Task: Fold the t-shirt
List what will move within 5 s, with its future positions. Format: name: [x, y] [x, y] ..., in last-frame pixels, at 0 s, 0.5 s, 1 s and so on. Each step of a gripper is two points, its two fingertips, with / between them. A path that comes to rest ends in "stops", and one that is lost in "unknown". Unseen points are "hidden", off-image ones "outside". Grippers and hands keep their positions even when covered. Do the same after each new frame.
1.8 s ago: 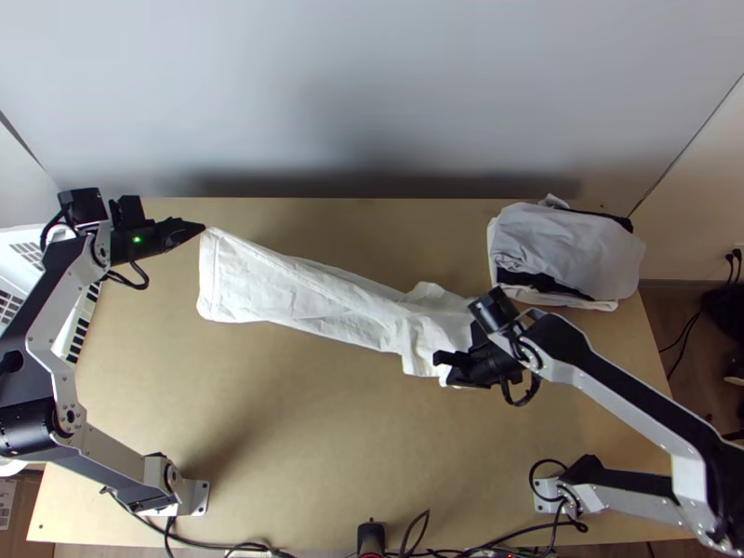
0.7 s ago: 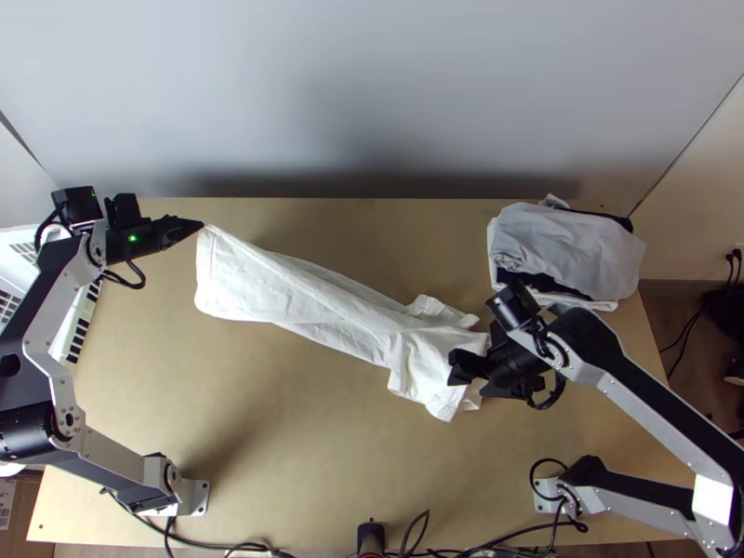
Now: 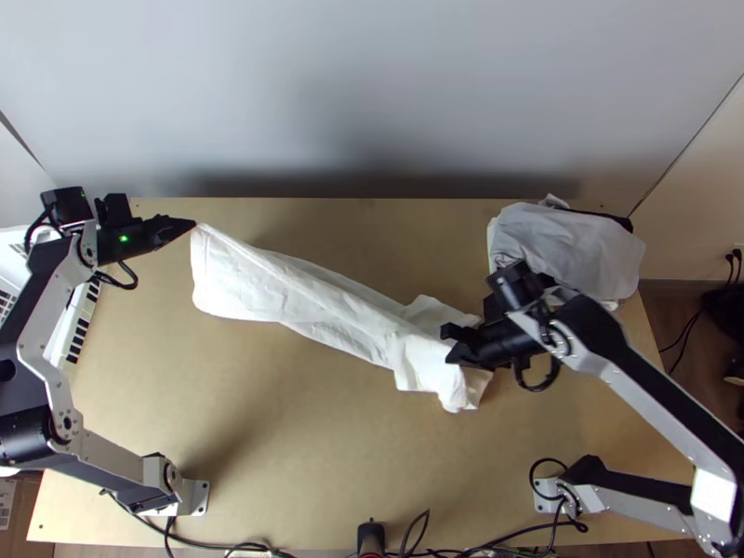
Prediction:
white printed t-shirt: [334, 314] [341, 337] [349, 359] [343, 356] [338, 345] [339, 335] [340, 332] stops
robot's left gripper: [197, 225]/[197, 225] [218, 259]/[218, 259] [195, 314]/[195, 314] [179, 320]/[179, 320] [184, 302]/[184, 302] [205, 268]/[205, 268] [206, 248]/[206, 248] [223, 269]/[223, 269] [226, 279]/[226, 279] [220, 277]/[220, 277] [217, 278]/[217, 278]
robot's right gripper: [443, 362]/[443, 362] [445, 412]/[445, 412] [450, 466]/[451, 466] [454, 435]/[454, 436] [457, 396]/[457, 397] [456, 361]/[456, 362] [463, 346]/[463, 346] [456, 340]/[464, 345] [441, 334]/[474, 349] [438, 392]/[473, 403] [434, 371]/[466, 383]

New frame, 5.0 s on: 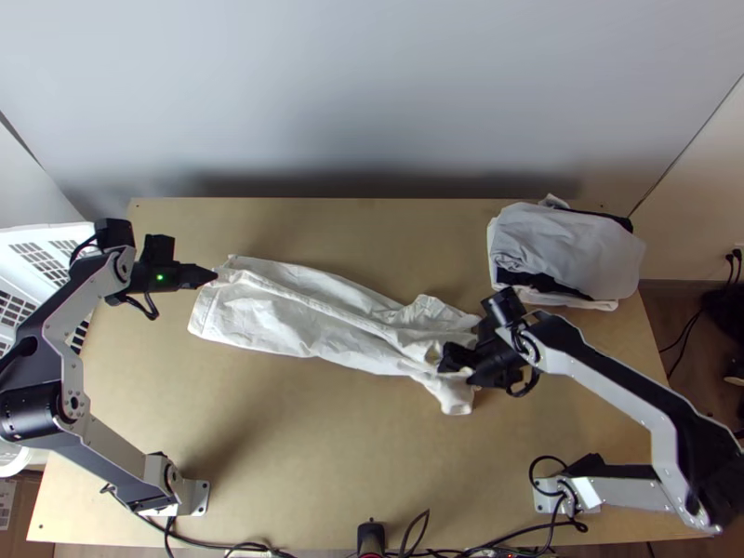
white printed t-shirt: [341, 329] [343, 327] [344, 327] [344, 328] [342, 328] [339, 328] [344, 339] [346, 349] [350, 352] [345, 351] [342, 349]
robot's left gripper: [217, 278]/[217, 278] [212, 277]/[212, 277] [210, 276]/[210, 276] [201, 277]/[201, 277] [200, 279]/[200, 279] [210, 281]/[210, 281] [210, 273]/[210, 273] [217, 287]/[217, 287] [197, 350]/[197, 350] [181, 355]/[181, 355] [176, 330]/[176, 330]
robot's right gripper: [434, 371]/[466, 383] [456, 351]/[489, 363] [456, 337]/[489, 349] [464, 324]/[497, 337] [477, 326]/[480, 328] [425, 367]/[426, 367] [434, 437]/[436, 437] [446, 460]/[447, 459] [448, 448]/[449, 448] [461, 417]/[462, 418] [466, 398]/[468, 399]

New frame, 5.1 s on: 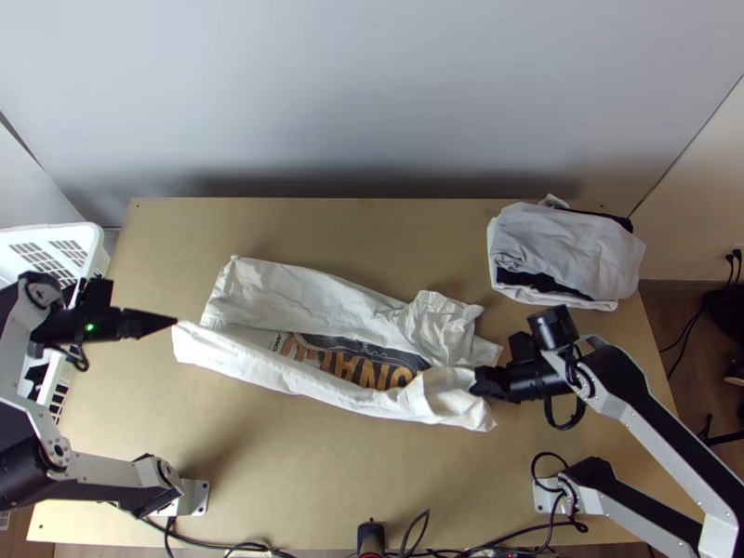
robot's left gripper: [178, 322]/[178, 322] [201, 291]/[201, 291] [213, 274]/[213, 274] [216, 266]/[216, 266] [210, 279]/[210, 279] [210, 290]/[210, 290] [205, 287]/[205, 287] [202, 283]/[202, 283] [203, 271]/[223, 261] [174, 272]/[202, 266] [176, 300]/[205, 298]
robot's right gripper: [467, 392]/[468, 393] [474, 368]/[475, 369] [470, 351]/[471, 352] [467, 342]/[469, 343] [471, 335]/[475, 338] [443, 296]/[470, 316] [396, 316]/[423, 340] [428, 278]/[462, 291] [384, 294]/[422, 306] [331, 327]/[369, 340] [302, 333]/[337, 341]

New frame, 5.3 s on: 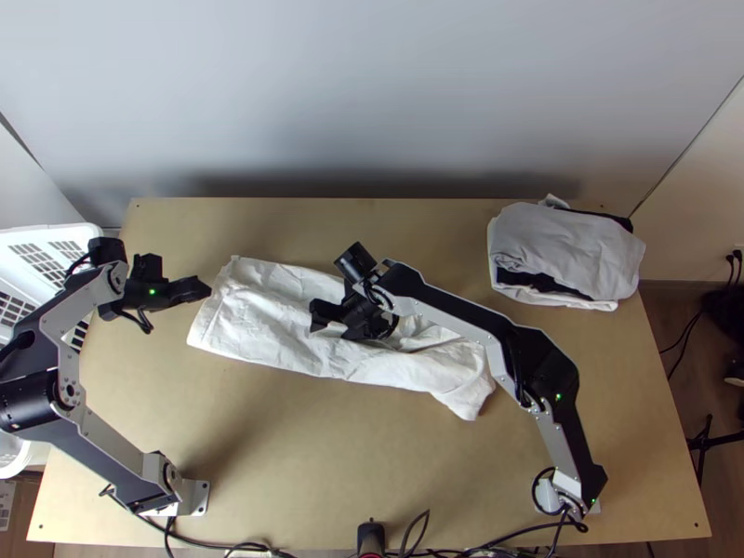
white printed t-shirt: [344, 334] [344, 334] [344, 334] [345, 334] [348, 330] [339, 318] [345, 329] [379, 338] [401, 350] [411, 348] [412, 349]
robot's left gripper: [193, 303]/[218, 296] [192, 295]/[210, 281] [208, 304]/[223, 290] [238, 309]/[252, 301] [251, 289]/[251, 289] [223, 260]/[224, 259] [252, 276]/[252, 276] [354, 297]/[355, 297] [446, 351]/[446, 352] [472, 347]/[495, 368] [421, 279]/[449, 293]
robot's right gripper: [304, 331]/[338, 339] [306, 335]/[340, 342] [307, 339]/[341, 346] [308, 339]/[342, 346] [319, 310]/[352, 321] [369, 255]/[400, 274] [405, 249]/[434, 270] [442, 248]/[467, 273] [476, 252]/[498, 281] [487, 247]/[509, 278] [458, 261]/[483, 291]

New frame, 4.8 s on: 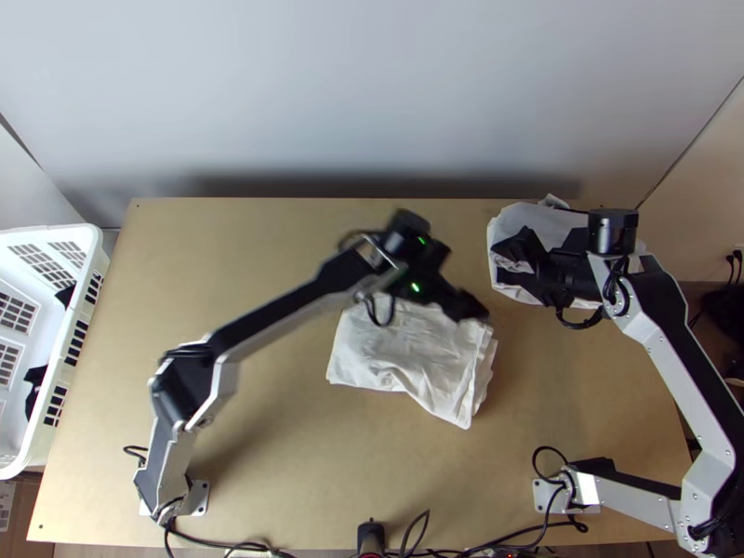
white printed t-shirt: [412, 349] [412, 349] [413, 349] [414, 349] [413, 349] [411, 349] [379, 351] [379, 317] [425, 253] [484, 202] [536, 191]
robot's left gripper: [464, 302]/[490, 318] [355, 288]/[380, 304] [332, 302]/[357, 320] [332, 298]/[357, 318] [337, 300]/[363, 322] [339, 303]/[365, 324] [342, 302]/[368, 323] [337, 291]/[366, 310] [329, 279]/[359, 295] [321, 276]/[351, 291] [318, 276]/[348, 291]
robot's right gripper: [485, 245]/[507, 276] [414, 313]/[442, 340] [426, 327]/[452, 356] [462, 301]/[482, 337] [491, 338]/[511, 364] [463, 344]/[484, 363] [386, 352]/[408, 363] [386, 306]/[391, 307] [435, 229]/[440, 231] [487, 162]/[491, 166] [568, 152]/[568, 158]

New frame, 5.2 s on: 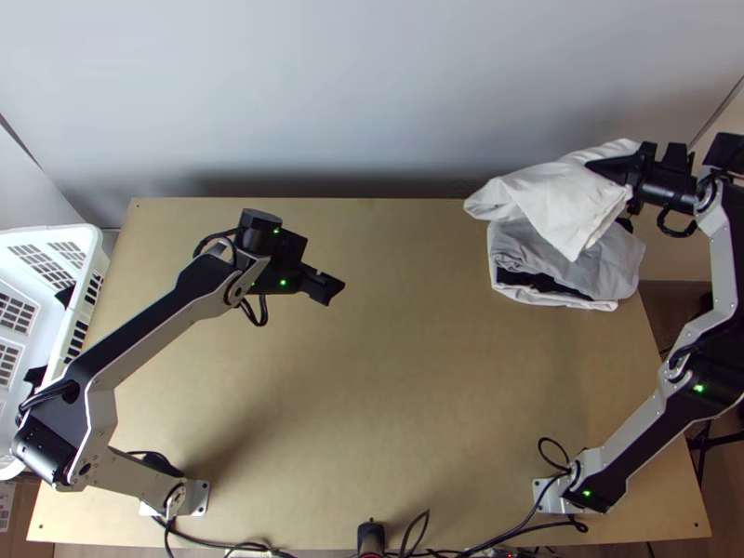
white printed t-shirt: [555, 195] [555, 216] [567, 228] [580, 226] [577, 227] [576, 235] [578, 237] stops
robot's left gripper: [316, 275]/[346, 290] [312, 271]/[342, 286] [309, 268]/[339, 282] [308, 265]/[339, 279] [306, 263]/[336, 276] [301, 261]/[332, 274] [296, 261]/[327, 274] [293, 262]/[324, 274] stops
robot's right gripper: [579, 160]/[579, 166] [577, 182]/[576, 188] [598, 215]/[599, 220] [613, 225]/[616, 231] [612, 197]/[616, 202] [605, 199]/[629, 223] [649, 180]/[692, 200] [569, 171]/[616, 176] [588, 196]/[630, 205] [612, 195]/[654, 209] [571, 138]/[618, 148]

